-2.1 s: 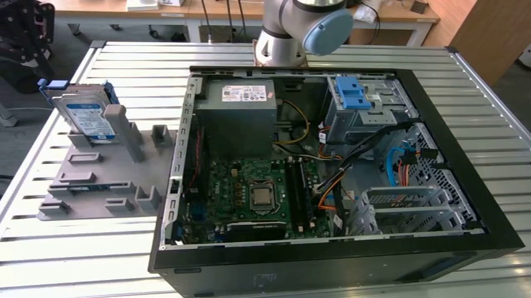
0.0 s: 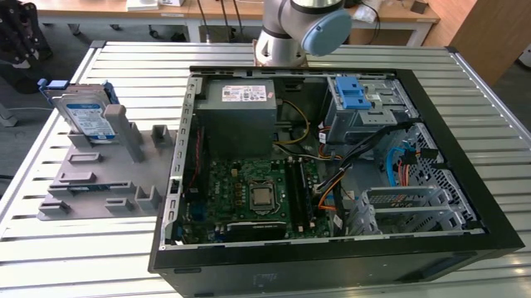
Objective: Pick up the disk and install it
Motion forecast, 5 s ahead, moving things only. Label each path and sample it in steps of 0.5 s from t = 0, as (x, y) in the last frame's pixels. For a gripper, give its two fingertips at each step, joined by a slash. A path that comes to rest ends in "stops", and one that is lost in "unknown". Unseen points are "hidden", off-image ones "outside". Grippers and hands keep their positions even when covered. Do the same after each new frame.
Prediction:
gripper: (39, 77)/(39, 77) (37, 77)/(37, 77) (41, 76)/(41, 76) (43, 76)/(42, 76) (45, 73)/(40, 80) (48, 69)/(37, 83) stops

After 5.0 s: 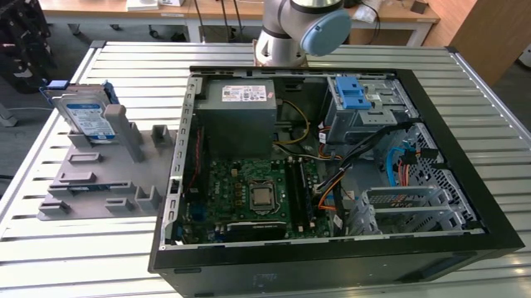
gripper: (50, 69)/(38, 86) (52, 72)/(41, 88) (53, 73)/(42, 89) (55, 74)/(43, 90) (57, 73)/(43, 92) (58, 74)/(45, 93) (60, 77)/(47, 96) (63, 80)/(50, 99) (65, 83)/(53, 102) (67, 85)/(55, 104) (67, 89)/(57, 105)

